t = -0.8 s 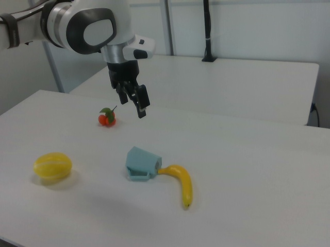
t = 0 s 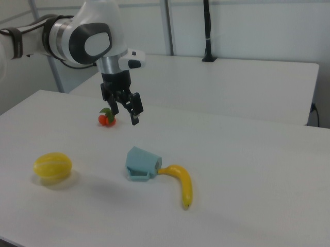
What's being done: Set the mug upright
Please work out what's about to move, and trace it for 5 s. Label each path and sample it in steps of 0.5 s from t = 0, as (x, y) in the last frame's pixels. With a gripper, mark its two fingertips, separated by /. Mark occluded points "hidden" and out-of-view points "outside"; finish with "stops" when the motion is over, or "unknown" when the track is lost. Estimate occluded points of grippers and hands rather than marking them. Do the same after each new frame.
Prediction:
light blue mug: (143, 164) (143, 164) (143, 164) (143, 164) (142, 162) (142, 161) (133, 152) (131, 150) stops
black robot gripper: (115, 114)/(135, 125) (118, 127)/(137, 133) (121, 141)/(139, 142) (125, 153)/(141, 150) (133, 153)/(143, 150) (141, 152)/(145, 151) (136, 147)/(141, 147) (135, 144)/(140, 145) (131, 136)/(138, 139) (125, 124)/(137, 131) (118, 111)/(136, 122)

